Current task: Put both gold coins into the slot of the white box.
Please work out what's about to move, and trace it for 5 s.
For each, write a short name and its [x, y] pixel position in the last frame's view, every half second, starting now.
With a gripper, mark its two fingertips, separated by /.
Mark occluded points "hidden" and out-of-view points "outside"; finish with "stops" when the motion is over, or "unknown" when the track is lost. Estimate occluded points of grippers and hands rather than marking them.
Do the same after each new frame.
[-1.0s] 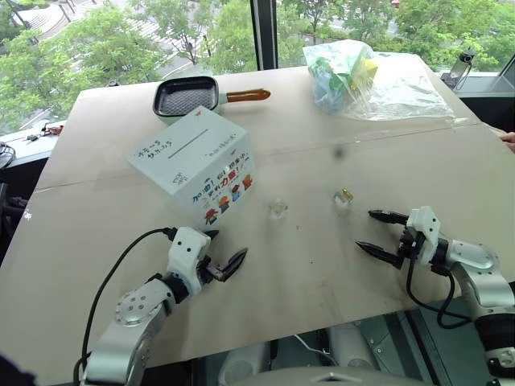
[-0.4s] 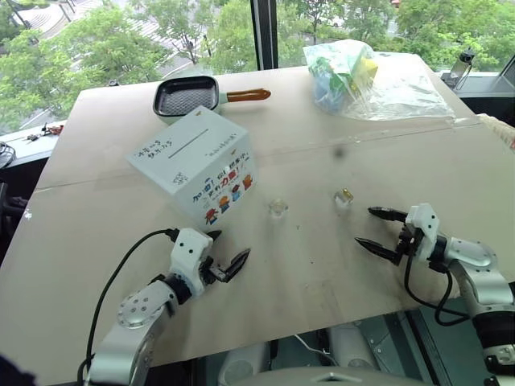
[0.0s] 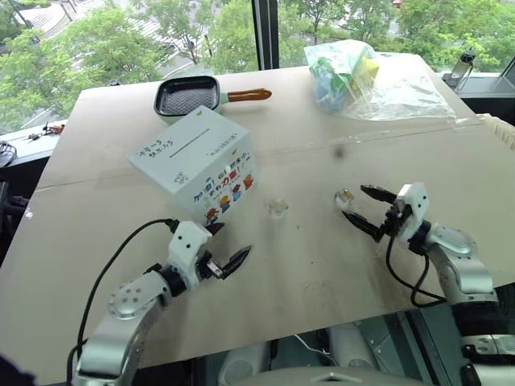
gold coin: [346, 195] [346, 195] [346, 195] [345, 194] [334, 190] [309, 182] [293, 184] [291, 185] [285, 185] [223, 134] [179, 114]
left gripper: [225, 223]/[252, 245] [237, 217]/[261, 244] [237, 220]/[262, 247] [238, 218]/[263, 244] [246, 205]/[269, 226] [264, 178]/[283, 186] [285, 179]/[288, 181] [285, 179]/[287, 180] [278, 177]/[282, 179] [216, 124]/[219, 128] [176, 103]/[179, 107]
right gripper: [360, 187]/[341, 211] [350, 188]/[342, 191] [348, 191]/[344, 199] [348, 188]/[340, 197] [334, 184]/[330, 188] [309, 178]/[306, 181] [291, 180]/[289, 183] [290, 182]/[287, 185] [287, 181]/[283, 186] [298, 153]/[292, 170] [298, 128]/[284, 157]

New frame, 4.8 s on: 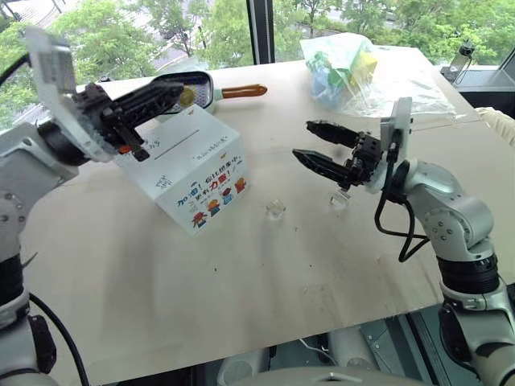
gold coin: [186, 96] [169, 142] hidden hidden hidden hidden hidden hidden hidden hidden hidden
gold coin: [278, 204] [278, 204] [278, 204] [278, 204] [276, 200] [263, 181] [250, 162] [247, 154] [210, 110] hidden hidden
left gripper: [181, 84]/[184, 88] [168, 133]/[171, 136] [178, 160]/[184, 170] [188, 188]/[197, 205] [198, 199]/[209, 219] [216, 170]/[227, 185] [234, 141]/[246, 152] [243, 135]/[249, 140] [208, 92]/[212, 96] [180, 107]/[182, 111] [173, 136]/[175, 140]
right gripper: [306, 123]/[292, 150] [286, 137]/[271, 168] [282, 157]/[268, 186] [278, 178]/[265, 203] [270, 187]/[259, 209] [261, 172]/[253, 187] [251, 157]/[247, 164] [249, 148]/[244, 154] [257, 141]/[248, 155] [256, 134]/[244, 159] [253, 129]/[238, 159]

